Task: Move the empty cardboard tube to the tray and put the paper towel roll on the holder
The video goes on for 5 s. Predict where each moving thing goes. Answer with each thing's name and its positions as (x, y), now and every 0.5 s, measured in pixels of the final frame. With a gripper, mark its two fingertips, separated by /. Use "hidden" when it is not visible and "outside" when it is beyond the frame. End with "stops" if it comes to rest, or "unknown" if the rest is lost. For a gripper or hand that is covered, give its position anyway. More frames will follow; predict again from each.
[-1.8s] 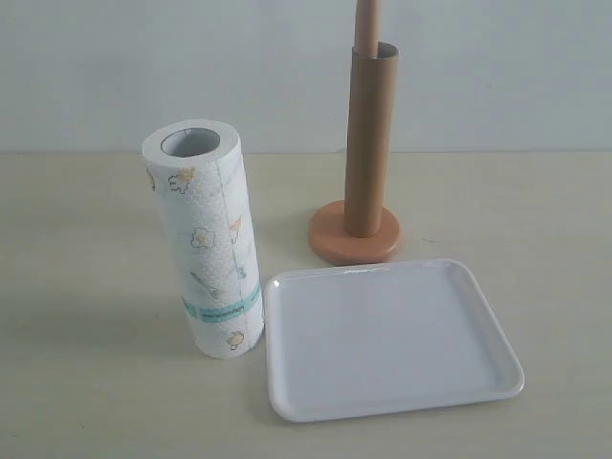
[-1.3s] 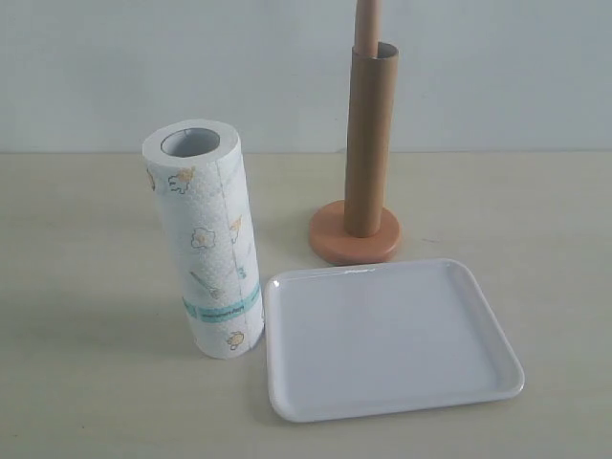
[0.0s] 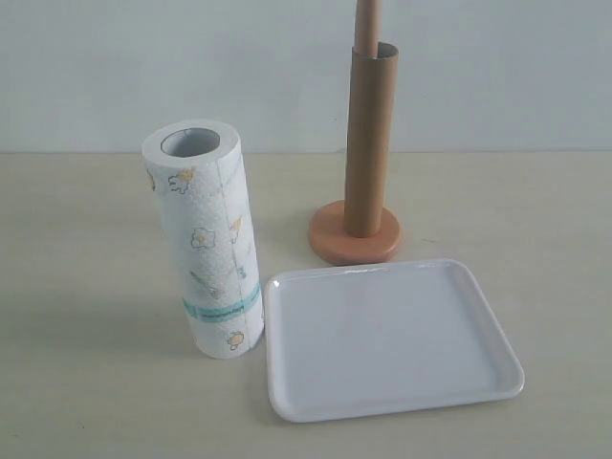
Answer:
brown cardboard tube: (369, 141) (369, 141) (369, 141) (369, 141) (369, 141) (369, 141) (369, 141) (366, 142) (366, 136) (371, 105) (382, 46)
robot's right gripper: outside outside (537, 161)/(538, 161) (427, 205)/(463, 192) (353, 158)/(415, 136) (346, 150)/(405, 131) (337, 140)/(393, 125) (342, 147)/(373, 137) (342, 147)/(373, 137) (344, 105)/(376, 88) (355, 17)/outside

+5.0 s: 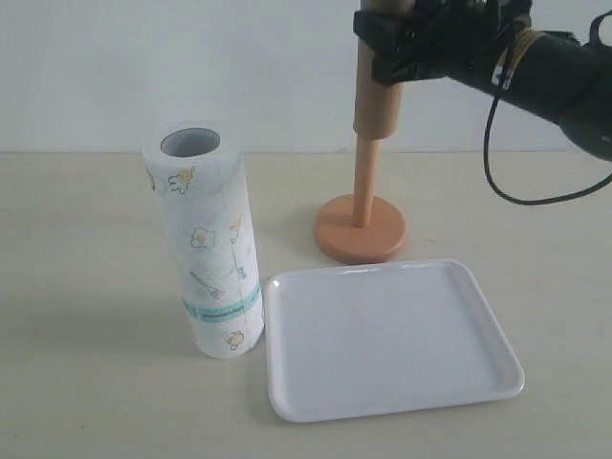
brown cardboard tube: (382, 46) (365, 6) hidden hidden (564, 105) (563, 147) (478, 158) (408, 130) (411, 94) (467, 175) (502, 242)
robot's right gripper: (355, 17)/outside outside outside outside (547, 36)/outside (517, 183)/(576, 137) (447, 219)/(481, 167) (313, 165)/(340, 118) (392, 132)/(415, 63) (580, 209)/outside (496, 276)/(493, 217)

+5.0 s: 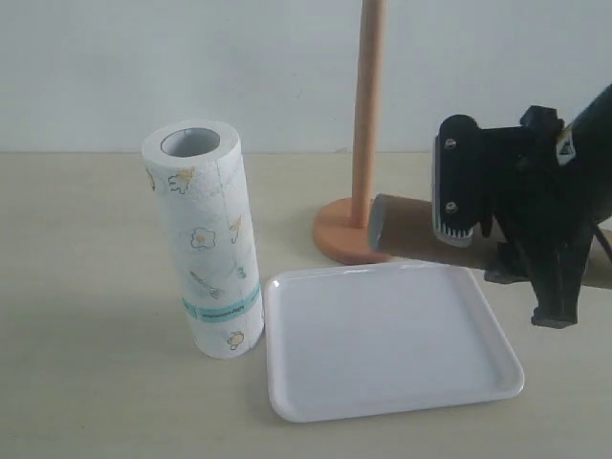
brown cardboard tube: (502, 242) (442, 290) (413, 283) (383, 300) (377, 307) (378, 311) stops
robot's right gripper: (496, 276)/(493, 217) (432, 320)/(418, 271) (394, 309)/(394, 262) (382, 311)/(386, 248) (417, 270)/(423, 248) (460, 246)/(462, 245) (562, 109)/(564, 109) outside outside outside outside

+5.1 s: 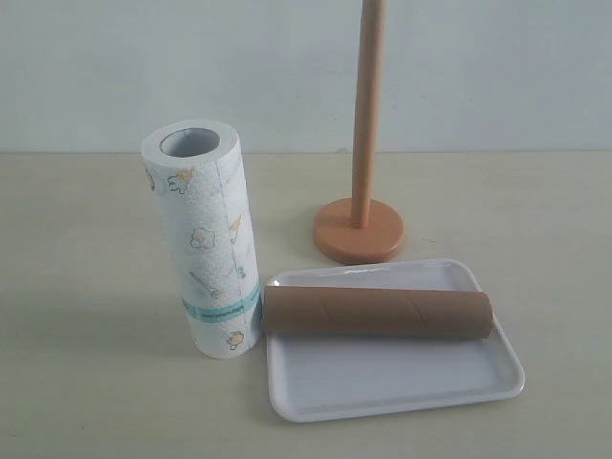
robot's left gripper: outside outside outside outside outside outside (20, 167)/(24, 169) (59, 254)/(117, 288) (53, 220)/(129, 281) (104, 217)/(167, 269) (163, 222)/(209, 276)

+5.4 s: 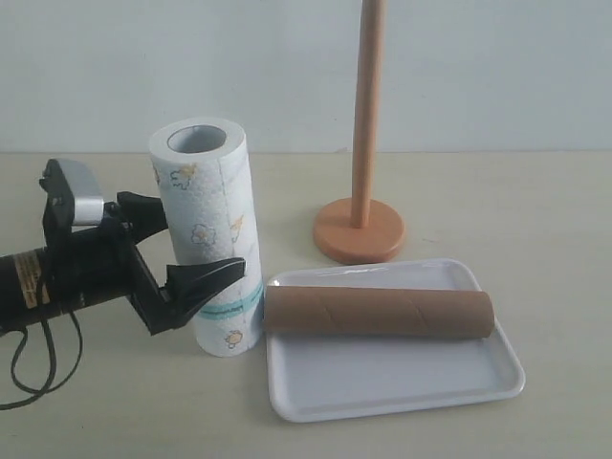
white printed paper towel roll: (212, 235) (214, 233) (213, 232) (211, 230) (200, 198) (210, 50) (330, 9) hidden hidden hidden hidden
robot's left gripper: (199, 208)/(242, 265) (213, 193)/(259, 243) (213, 185)/(259, 225) (221, 190)/(255, 223) (221, 190)/(255, 223) outside outside outside outside outside outside

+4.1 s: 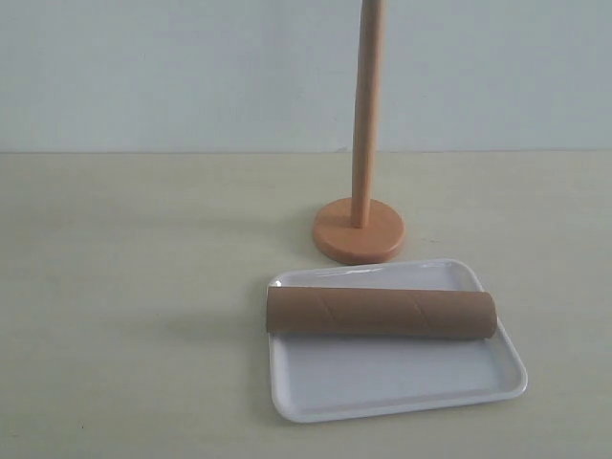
white printed paper towel roll: hidden hidden (371, 0) hidden hidden hidden (369, 13) (376, 11) (374, 18) (372, 26) (378, 31)

